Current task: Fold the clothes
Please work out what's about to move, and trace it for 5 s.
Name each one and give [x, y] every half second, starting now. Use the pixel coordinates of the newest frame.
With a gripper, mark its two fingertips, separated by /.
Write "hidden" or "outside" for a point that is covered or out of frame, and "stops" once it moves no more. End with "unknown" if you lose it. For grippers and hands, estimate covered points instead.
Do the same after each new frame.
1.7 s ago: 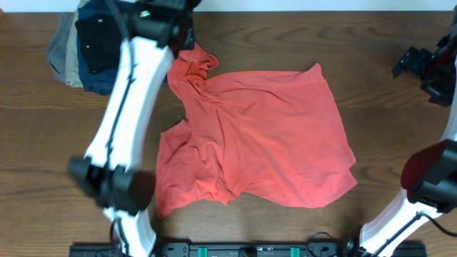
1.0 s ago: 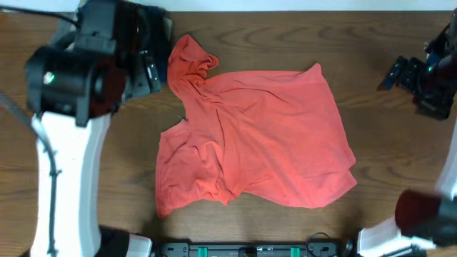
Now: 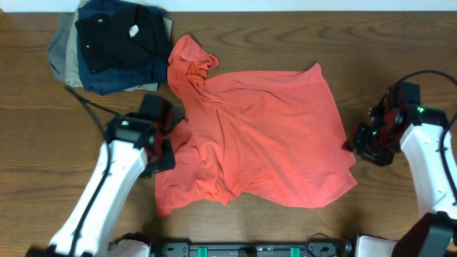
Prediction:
coral red t-shirt: [254, 134] [254, 134] [254, 134] [254, 134] [255, 134] [263, 133] [285, 130] [289, 130] stops
robot's left gripper: [146, 167]/[163, 163] [157, 163]/[176, 160] [145, 158]/[163, 153] [150, 158]/[167, 152] [150, 158]/[167, 152] [150, 157]/[167, 152] [151, 156]/[168, 150] [151, 155]/[169, 149] [165, 178]/[189, 172] [181, 199]/[205, 196] [185, 205]/[209, 201]
robot's right gripper: [342, 146]/[359, 155] [332, 144]/[355, 156] [331, 149]/[353, 160] [321, 151]/[343, 159] [334, 159]/[337, 160] [350, 156]/[350, 156] [405, 152]/[405, 152] [395, 132]/[422, 160] [386, 139]/[411, 166] [369, 134]/[396, 158] [361, 132]/[390, 154]

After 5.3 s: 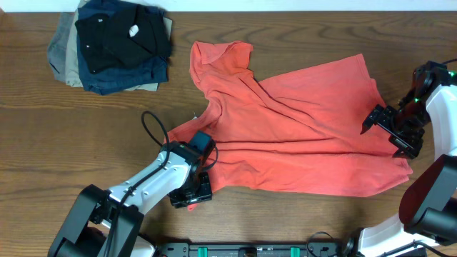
robot's left gripper: [191, 202]/[205, 199] [193, 198]/[194, 198] [200, 158]/[201, 158] [172, 156]/[205, 153] [175, 163]/[205, 163] [183, 155]/[206, 157] [187, 153]/[196, 154] [185, 157]/[186, 157] [185, 170]/[185, 170] [183, 169]/[184, 169] [179, 169]/[180, 169]
robot's right gripper: [363, 133]/[392, 155] [363, 132]/[393, 154] [362, 132]/[393, 154] [355, 145]/[385, 167] [355, 146]/[384, 167] [355, 146]/[384, 167] [355, 146]/[385, 167] [356, 146]/[386, 167] [362, 150]/[393, 174] [378, 150]/[410, 178] [375, 168]/[401, 198]

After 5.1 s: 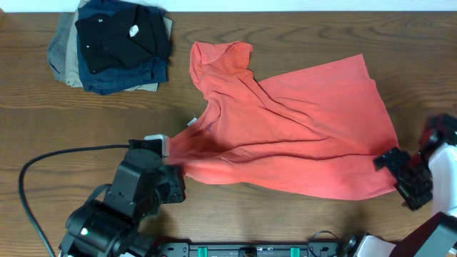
coral red t-shirt: [291, 129] [291, 129] [291, 129] [291, 129] [291, 129] [291, 130] [291, 132] [288, 137] [283, 142] [284, 133] [284, 128]
robot's left gripper: [179, 170]/[180, 170] [181, 169]/[182, 168] [181, 169]/[182, 168] [181, 169]/[182, 168] [181, 169]/[182, 168] [183, 169]/[184, 169] [190, 178]/[190, 178] [175, 196]/[176, 196] [161, 203]/[162, 203] [157, 182]/[158, 181] [167, 167]/[168, 166]
robot's right gripper: [380, 172]/[404, 204] [399, 181]/[414, 213] [396, 185]/[406, 208] [394, 187]/[402, 206] [401, 190]/[402, 193] [392, 199]/[392, 199] [415, 192]/[415, 192] [423, 193]/[423, 193] [431, 188]/[431, 188] [434, 179]/[434, 179] [424, 159]/[424, 159]

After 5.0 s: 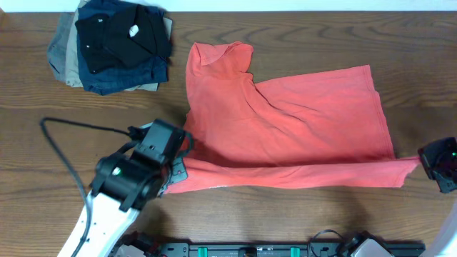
robot's left gripper: [167, 167]/[168, 166] [172, 153]/[173, 153] [175, 139]/[176, 139] [178, 130]/[179, 129] [162, 137]/[186, 131] [183, 160]/[210, 153] [192, 167]/[215, 159] [199, 165]/[217, 159] [203, 164]/[213, 160] [206, 160]/[211, 158] [213, 144]/[214, 144]
robot's right gripper: [424, 159]/[424, 159] [412, 147]/[412, 147] [408, 137]/[408, 137] [404, 134]/[404, 134] [390, 118]/[411, 147] [380, 122]/[404, 149] [378, 125]/[401, 152] stops

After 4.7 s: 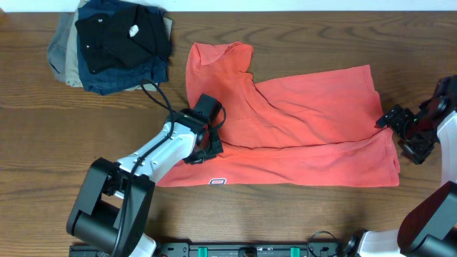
robot's left gripper: [209, 153]/[211, 152] [215, 140]/[215, 140] [219, 127]/[220, 127] [219, 122]/[225, 120] [228, 114]/[235, 114] [232, 122]/[242, 124] [156, 123]/[182, 116] [167, 131]/[189, 127] [172, 128]/[187, 126] [183, 125]/[184, 125] [188, 105]/[189, 105]
robot's right gripper: [377, 126]/[401, 152] [377, 126]/[401, 152] [376, 126]/[400, 151] [375, 125]/[400, 151] [375, 126]/[400, 151] [375, 127]/[400, 153] [375, 129]/[400, 154] [369, 130]/[395, 155] stops

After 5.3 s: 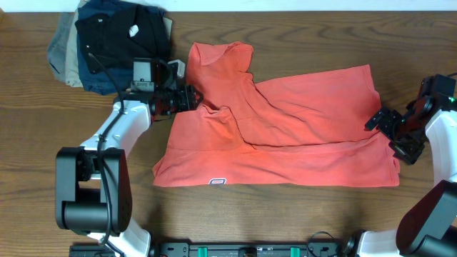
robot's left gripper: [189, 97]/[202, 95] [183, 83]/[199, 80] [198, 125]/[210, 122] [200, 121]/[211, 116] [199, 93]/[210, 90] [204, 122]/[210, 120] [226, 150]/[227, 150] stops
robot's right gripper: [366, 129]/[393, 154] [366, 132]/[393, 156] [358, 130]/[386, 152] [349, 129]/[379, 149] [350, 129]/[380, 149] [349, 134]/[367, 145] [329, 154]/[329, 154] [300, 159]/[300, 159] [304, 161]/[304, 161] [312, 159]/[312, 159] [314, 154]/[314, 154]

